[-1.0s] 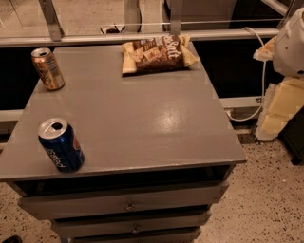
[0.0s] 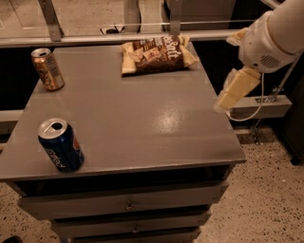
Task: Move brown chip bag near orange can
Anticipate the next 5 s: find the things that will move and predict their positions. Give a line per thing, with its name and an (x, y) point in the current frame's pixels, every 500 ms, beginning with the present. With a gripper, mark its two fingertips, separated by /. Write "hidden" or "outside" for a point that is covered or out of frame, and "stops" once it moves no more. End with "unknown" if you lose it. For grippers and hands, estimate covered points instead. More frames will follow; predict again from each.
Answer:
brown chip bag: (158, 55) (158, 55) (158, 55) (158, 55) (158, 55) (158, 55) (158, 55) (157, 54) (156, 53) (153, 51) (145, 46)
robot gripper: (219, 109)/(228, 40) (196, 93)/(209, 32) (185, 89)/(201, 29) (179, 85)/(198, 29) (168, 78)/(194, 29) (156, 72)/(186, 32) (151, 72)/(181, 37) (152, 70)/(179, 39) (155, 65)/(174, 43) (159, 58)/(167, 48) (152, 50)/(158, 43)

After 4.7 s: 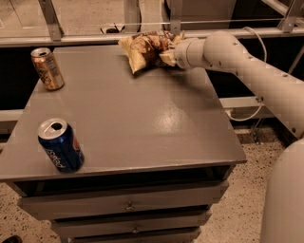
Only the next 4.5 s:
brown chip bag: (153, 50) (141, 44) (117, 43) (96, 46) (91, 51) (87, 56) (87, 59) stops
robot gripper: (160, 56)/(166, 48) (149, 47)/(154, 41) (127, 44)/(132, 38) (107, 46)/(112, 38) (101, 50)/(108, 41) (96, 55)/(103, 44) (95, 63)/(109, 41) (96, 73)/(121, 37) (125, 75)/(150, 33) (153, 73)/(176, 32)

